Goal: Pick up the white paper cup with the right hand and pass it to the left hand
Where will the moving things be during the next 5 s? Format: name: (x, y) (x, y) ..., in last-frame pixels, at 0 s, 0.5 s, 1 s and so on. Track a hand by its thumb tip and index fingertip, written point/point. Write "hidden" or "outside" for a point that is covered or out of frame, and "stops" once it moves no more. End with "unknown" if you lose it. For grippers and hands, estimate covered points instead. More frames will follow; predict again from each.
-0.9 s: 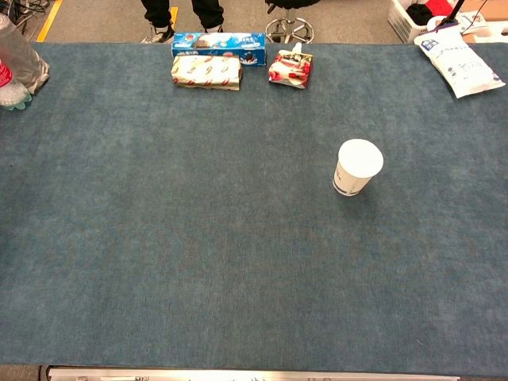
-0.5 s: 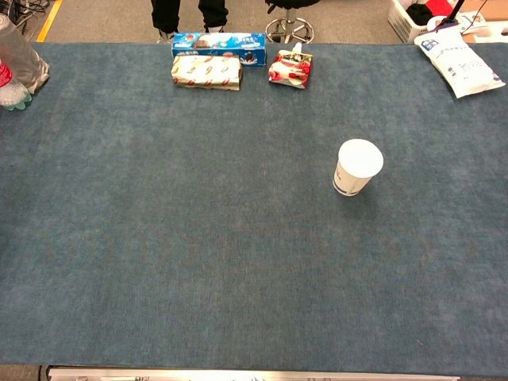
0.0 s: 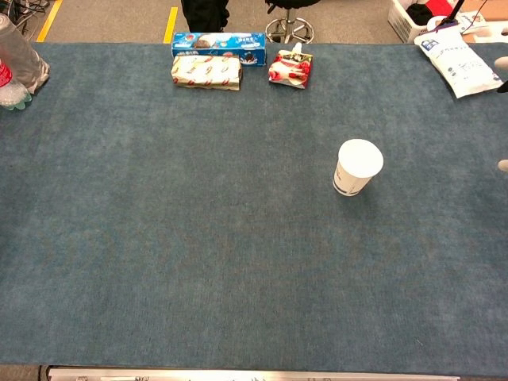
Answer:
white paper cup: (357, 167) (357, 167) (357, 167) (357, 167) (357, 167) (367, 169) (368, 157) (339, 147) (312, 140) (291, 141) (274, 142)
right robot hand: (499, 165)/(496, 63) (450, 167)/(406, 86) (421, 175)/(362, 113) (393, 187)/(334, 134) (380, 187)/(330, 146) (386, 188)/(351, 159) (385, 176)/(355, 147) (357, 166)/(325, 136) (331, 160)/(297, 128) (310, 161)/(275, 130) (294, 162)/(259, 131)
left robot hand: outside outside outside outside outside outside outside outside (116, 192)/(123, 152) (169, 180)/(174, 140) (206, 168)/(210, 130)

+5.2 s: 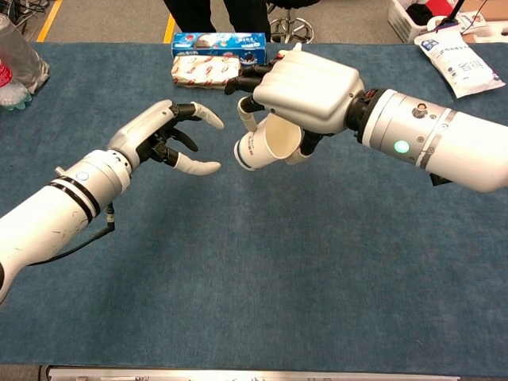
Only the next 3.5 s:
white paper cup: (268, 141) (260, 144) (250, 146) (245, 144) (244, 147) (243, 151) (240, 152) (239, 153)
right robot hand: (288, 161)/(253, 130) (281, 164)/(245, 132) (271, 166)/(234, 134) (266, 165)/(229, 132) (266, 168)/(230, 135) (266, 172)/(230, 140) (265, 174)/(223, 138) (266, 175)/(213, 134)
left robot hand: (219, 165)/(222, 127) (239, 176)/(244, 126) (251, 184)/(252, 128) (252, 188)/(252, 134) (252, 190)/(250, 138) (251, 189)/(248, 141) (250, 187)/(244, 143) (249, 187)/(243, 144)

